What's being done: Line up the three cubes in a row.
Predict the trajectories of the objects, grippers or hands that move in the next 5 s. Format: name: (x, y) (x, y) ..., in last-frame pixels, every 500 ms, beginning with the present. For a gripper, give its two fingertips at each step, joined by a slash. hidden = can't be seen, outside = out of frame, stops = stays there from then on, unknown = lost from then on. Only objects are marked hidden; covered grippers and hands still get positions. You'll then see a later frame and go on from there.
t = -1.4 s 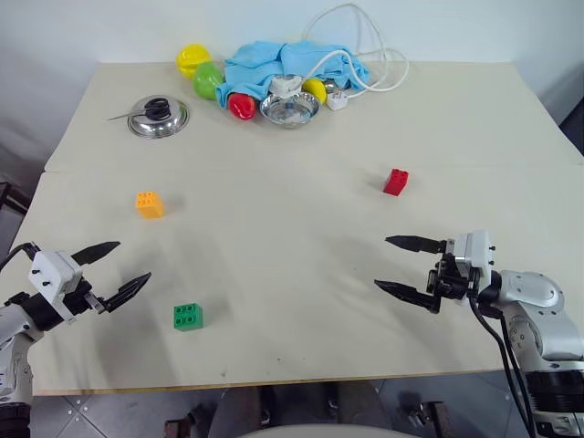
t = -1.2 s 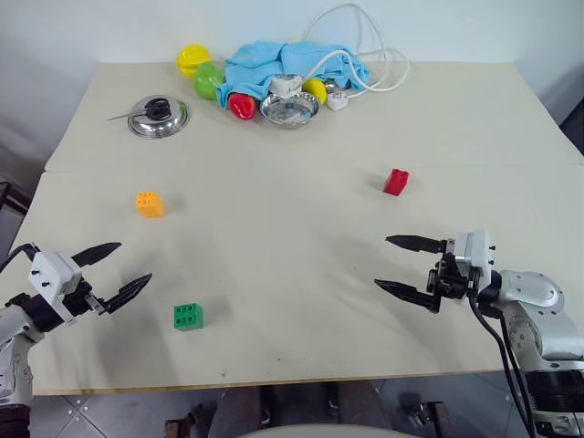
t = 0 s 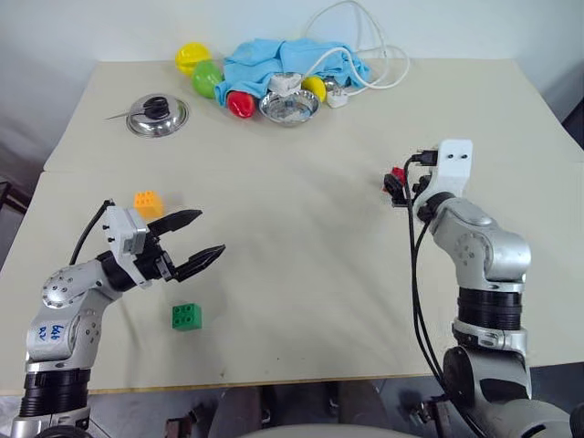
red toy brick: (394, 180) (392, 180) (360, 181) (345, 231) (344, 240) (344, 239) (344, 239) (348, 239) (357, 241) stops
green toy brick: (187, 317) (184, 317) (183, 318) (184, 318) (184, 318) (184, 318) (184, 318) (191, 310) (268, 263) (303, 241) (307, 238)
orange toy brick: (148, 204) (145, 205) (142, 206) (144, 206) (144, 205) (144, 205) (143, 206) (150, 203) (161, 199) (166, 197) (166, 197)
left gripper: (203, 212)/(225, 245) (203, 211)/(226, 246) (213, 220)/(232, 260) (220, 229)/(235, 272) (201, 229)/(219, 270) (115, 279)/(139, 310) (150, 301)/(162, 345) (188, 297)/(196, 325) (271, 251)/(277, 274) (306, 230)/(309, 251) (232, 241)/(251, 257)
right gripper: (421, 177)/(387, 175) (403, 185)/(380, 183) (367, 182)/(353, 192) (347, 223)/(346, 243) (347, 218)/(352, 253) (354, 238)/(371, 290) (360, 251)/(376, 306) (375, 260)/(388, 314) (412, 247)/(405, 298) (429, 254)/(414, 304) (410, 239)/(396, 288)

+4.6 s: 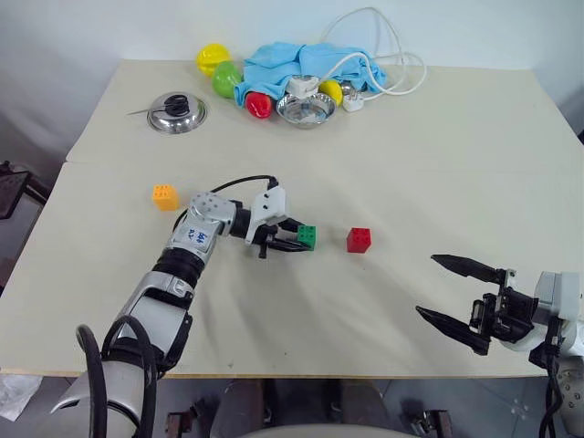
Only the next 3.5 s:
orange toy brick: (166, 197) (166, 197) (166, 197) (166, 197) (168, 198) (203, 206) (255, 232) (260, 239)
left gripper: (309, 228)/(312, 248) (213, 244)/(235, 259) (116, 260)/(159, 269) (127, 224)/(166, 227) (158, 196)/(187, 197) (207, 199)/(222, 214) (268, 226)/(267, 245) (273, 235)/(271, 253)
right gripper: (431, 256)/(415, 307) (405, 235)/(391, 284) (378, 214)/(366, 261) (367, 214)/(357, 261) (365, 222)/(355, 268) (393, 233)/(379, 278) (420, 252)/(403, 298) (422, 255)/(404, 300)

